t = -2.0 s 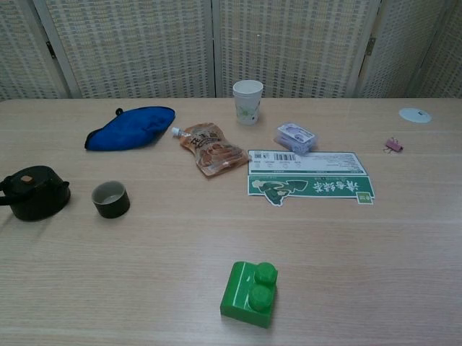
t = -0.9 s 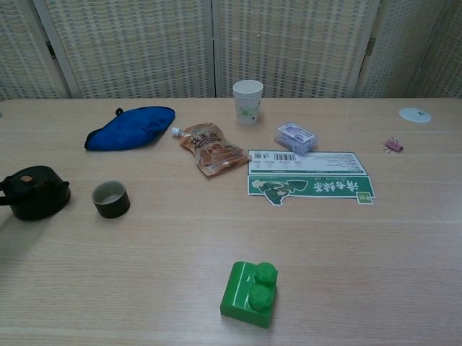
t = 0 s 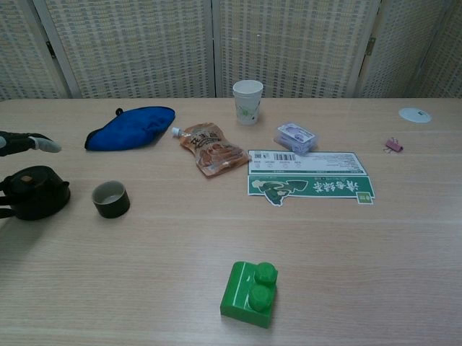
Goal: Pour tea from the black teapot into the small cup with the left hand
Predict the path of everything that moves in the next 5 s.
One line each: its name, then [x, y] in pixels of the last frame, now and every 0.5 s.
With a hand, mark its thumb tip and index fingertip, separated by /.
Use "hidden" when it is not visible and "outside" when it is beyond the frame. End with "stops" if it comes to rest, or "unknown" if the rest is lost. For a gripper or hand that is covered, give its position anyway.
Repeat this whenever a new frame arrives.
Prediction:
black teapot: [35, 192] [37, 185] [41, 177] [41, 176] [41, 176] [41, 176] [41, 176] [40, 178] [39, 183] stops
left robot hand: [14, 213]/[60, 149] [16, 200]/[58, 146] [16, 190]/[54, 138] [3, 185]/[26, 159] [0, 190]/[21, 170] [0, 195]/[22, 176] [0, 206]/[20, 187] [0, 218]/[19, 200] [2, 228]/[9, 209] [14, 223]/[1, 198] [49, 173]/[1, 174]

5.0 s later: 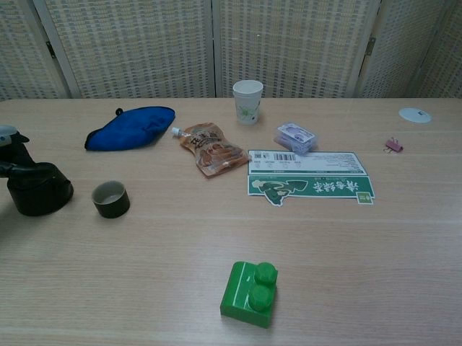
black teapot: [38, 186] [32, 180] [17, 143] [25, 138] [34, 137] [47, 140] [56, 143] [66, 152] [67, 156] [66, 158] [66, 160]
left robot hand: [49, 173]/[1, 174] [43, 126]/[2, 148] [2, 89]/[0, 105] [40, 93]/[0, 99] [44, 85]/[3, 97] [60, 93]/[13, 95] [73, 103]/[25, 102] [90, 121]/[43, 120] [93, 130]/[50, 129] [94, 138]/[53, 136] [97, 148]/[57, 145]

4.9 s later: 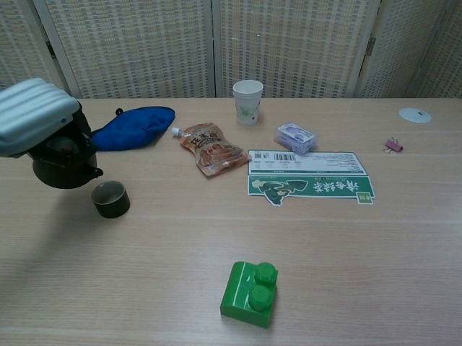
black teapot: [66, 160] [67, 160] [67, 158] [66, 154] [65, 148] [64, 154] [68, 150] [78, 145] [78, 146] [69, 147] [60, 154]
left robot hand: [96, 148]/[56, 144] [100, 151]/[59, 147] [100, 152]/[60, 147] [100, 151]/[59, 146] [97, 150]/[58, 146] [98, 151]/[58, 148] [97, 139]/[55, 136] [95, 114]/[49, 114] [81, 90]/[37, 112] [70, 81]/[28, 112] [70, 96]/[24, 121]

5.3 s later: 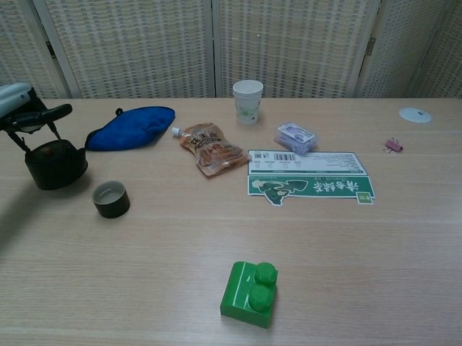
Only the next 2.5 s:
black teapot: [55, 159] [60, 167] [59, 170] [58, 173] stops
left robot hand: [71, 107]/[23, 128] [80, 120]/[31, 137] [84, 130]/[38, 145] [82, 126]/[54, 139] [79, 119]/[73, 129] [8, 147]/[10, 112]

